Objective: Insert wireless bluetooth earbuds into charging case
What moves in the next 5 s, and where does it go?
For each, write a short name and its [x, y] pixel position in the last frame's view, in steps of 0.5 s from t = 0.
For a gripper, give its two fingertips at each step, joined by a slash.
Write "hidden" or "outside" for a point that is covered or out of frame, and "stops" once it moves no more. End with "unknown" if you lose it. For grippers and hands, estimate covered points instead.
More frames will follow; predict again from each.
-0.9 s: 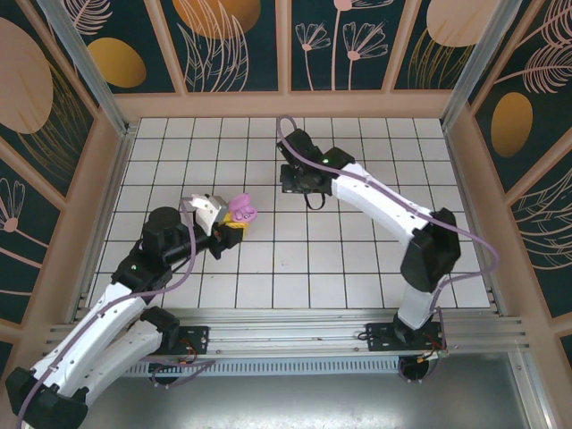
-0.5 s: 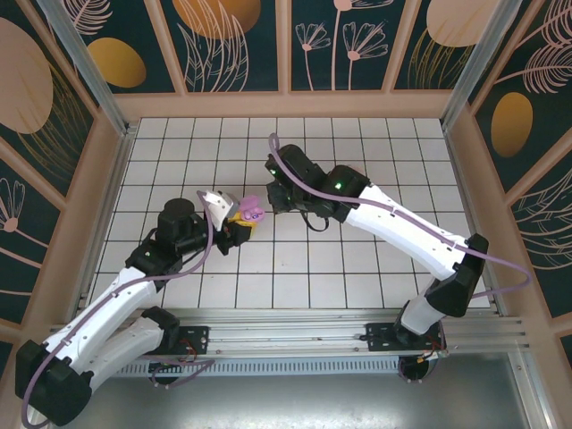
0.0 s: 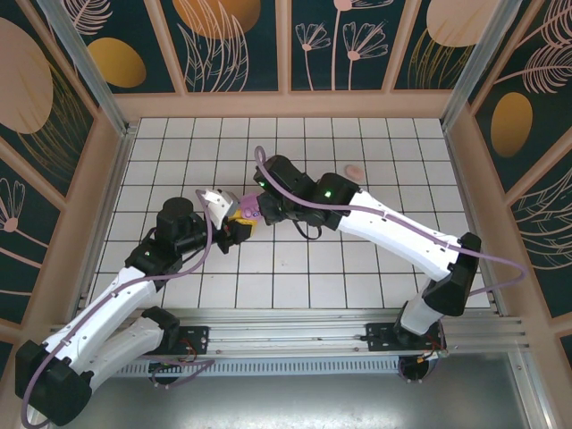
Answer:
purple earbud charging case: [252, 208] [252, 208] [251, 208] [250, 208] [255, 208] [259, 208] [261, 210] [262, 208] [260, 205] [257, 203] [285, 202]
robot's left gripper: [248, 214]/[253, 221] [248, 214]/[254, 221] [248, 214]/[254, 221] [248, 214]/[254, 221] [250, 214]/[256, 221] [256, 214]/[260, 222] [257, 214]/[261, 221] [257, 210]/[262, 218] [257, 207]/[262, 214] [254, 206]/[259, 213] [240, 203]/[258, 227]
robot's right gripper: [264, 203]/[267, 201] [259, 208]/[263, 206] [256, 210]/[262, 207] [253, 212]/[261, 208] [254, 197]/[263, 193] [261, 182]/[269, 181] [265, 202]/[273, 200] [273, 203]/[284, 204] [260, 205]/[270, 209] [261, 203]/[265, 205] [293, 203]/[297, 206]

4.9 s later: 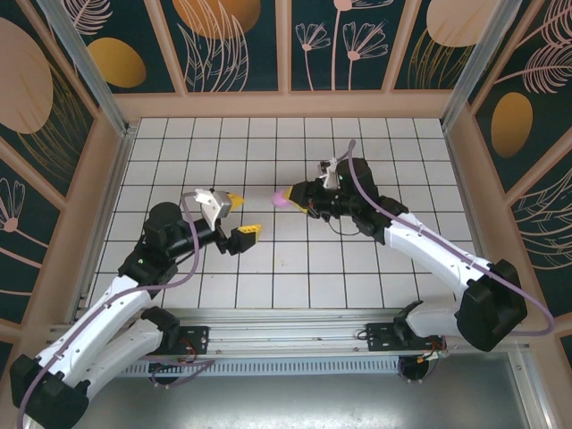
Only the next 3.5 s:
purple earbud charging case: [283, 198] [290, 222] [292, 232] stops
robot's left gripper: [242, 201]/[260, 225] [237, 205]/[257, 229] [234, 209]/[256, 231] [210, 203]/[241, 213] [193, 185]/[225, 192] [158, 207]/[191, 203] [153, 201]/[185, 195] [153, 199]/[185, 193]
robot's right gripper: [286, 196]/[289, 200] [297, 225]/[301, 228] [288, 225]/[297, 230] [302, 207]/[321, 210] [386, 192]/[418, 201] [391, 202]/[422, 209] [391, 195]/[422, 201] [391, 194]/[422, 199]

